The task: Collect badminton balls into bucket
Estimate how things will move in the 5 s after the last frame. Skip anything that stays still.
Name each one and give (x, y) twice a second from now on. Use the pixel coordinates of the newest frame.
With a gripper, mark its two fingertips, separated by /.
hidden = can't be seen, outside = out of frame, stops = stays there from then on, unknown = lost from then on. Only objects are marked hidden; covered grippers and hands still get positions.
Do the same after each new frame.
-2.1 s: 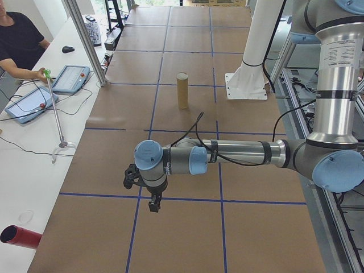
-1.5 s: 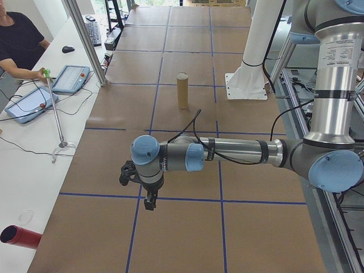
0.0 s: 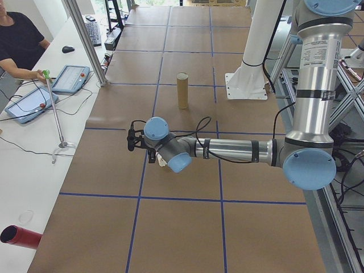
black robot gripper: (151, 163)/(154, 157) (155, 167)/(157, 161) (160, 171)/(160, 164) (164, 171)/(162, 164) (167, 167)/(163, 160) (167, 166)/(163, 160) (167, 165)/(163, 160) (167, 162)/(164, 158) (168, 155)/(165, 152) (168, 149)/(167, 145) (169, 134)/(168, 131)

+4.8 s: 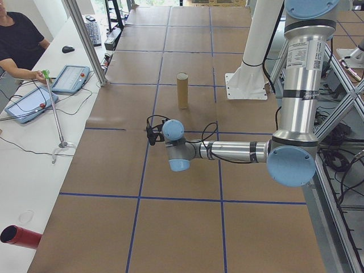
white badminton shuttlecock: hidden hidden hidden hidden (164, 64) (172, 63) (181, 62) (184, 63) (183, 65) (182, 68) (182, 73)
black robot gripper: (169, 144)/(168, 142) (168, 118)/(168, 115) (167, 91)/(167, 88) (166, 75)/(166, 73) (164, 63)/(165, 61) (172, 61)/(173, 59) (181, 61)/(181, 59) (183, 62)/(184, 60) (183, 64)/(183, 62) stops

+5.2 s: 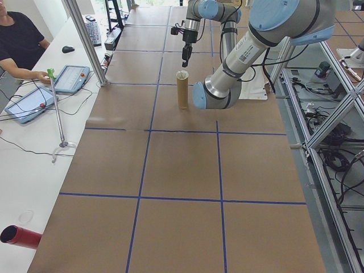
black robot gripper: (184, 67)/(186, 61) (175, 65)/(178, 60) (165, 65)/(170, 60) (148, 90)/(157, 81) (134, 115)/(145, 104) (135, 146)/(143, 137) (136, 177)/(141, 170) (142, 195)/(145, 189) (149, 208)/(151, 201) (151, 211)/(154, 204) (152, 211)/(155, 204)

